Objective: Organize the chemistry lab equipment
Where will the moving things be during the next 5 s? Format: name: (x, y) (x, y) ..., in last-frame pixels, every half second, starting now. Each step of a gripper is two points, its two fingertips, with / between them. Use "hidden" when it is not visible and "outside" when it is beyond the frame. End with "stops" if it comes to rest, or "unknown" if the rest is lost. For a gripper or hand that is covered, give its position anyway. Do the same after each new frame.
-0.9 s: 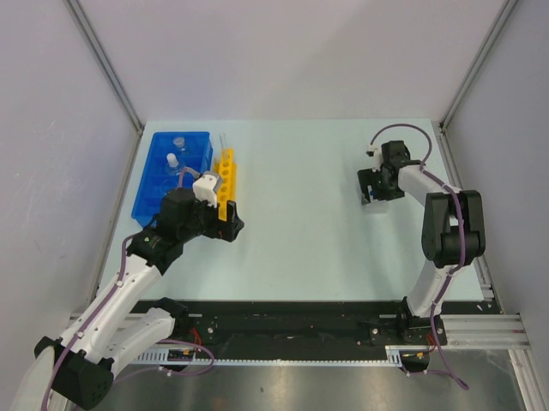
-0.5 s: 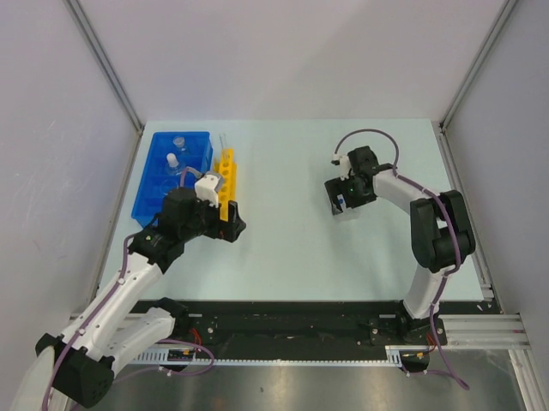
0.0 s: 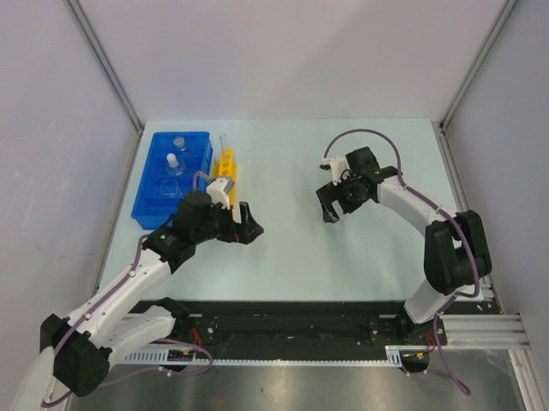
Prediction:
clear tube rack with blue-capped vials: (330, 206) (330, 206) (330, 206) (330, 206) (330, 206) (330, 206) (324, 206) (284, 205) (256, 199) stops
robot's left gripper: (238, 225)/(262, 229) (278, 224)/(306, 228) (310, 229)/(338, 236) (313, 219)/(341, 223) (320, 216)/(348, 218) (320, 215)/(346, 216) (318, 213)/(340, 214) (270, 214)/(292, 216) (247, 209)/(269, 209) (244, 209)/(266, 210) (239, 211)/(265, 213)
robot's right gripper: (325, 220)/(345, 206) (363, 204)/(383, 194) (379, 200)/(400, 194) (380, 200)/(401, 194) stops

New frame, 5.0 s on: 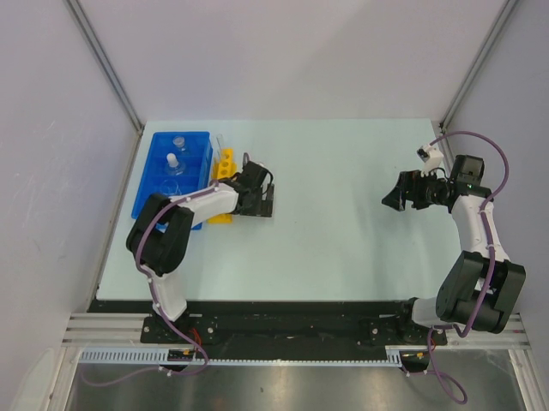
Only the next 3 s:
robot's left gripper: (239, 212)/(265, 214) (240, 202)/(267, 204) (217, 175)/(247, 177) (178, 182)/(210, 186) (168, 197)/(201, 203) (165, 206)/(196, 214) (161, 214)/(191, 224)
robot's right gripper: (383, 200)/(404, 196) (385, 200)/(405, 196) (403, 195)/(427, 190) (430, 168)/(466, 166) (446, 147)/(483, 153) (443, 152)/(480, 159) (443, 155)/(480, 163)

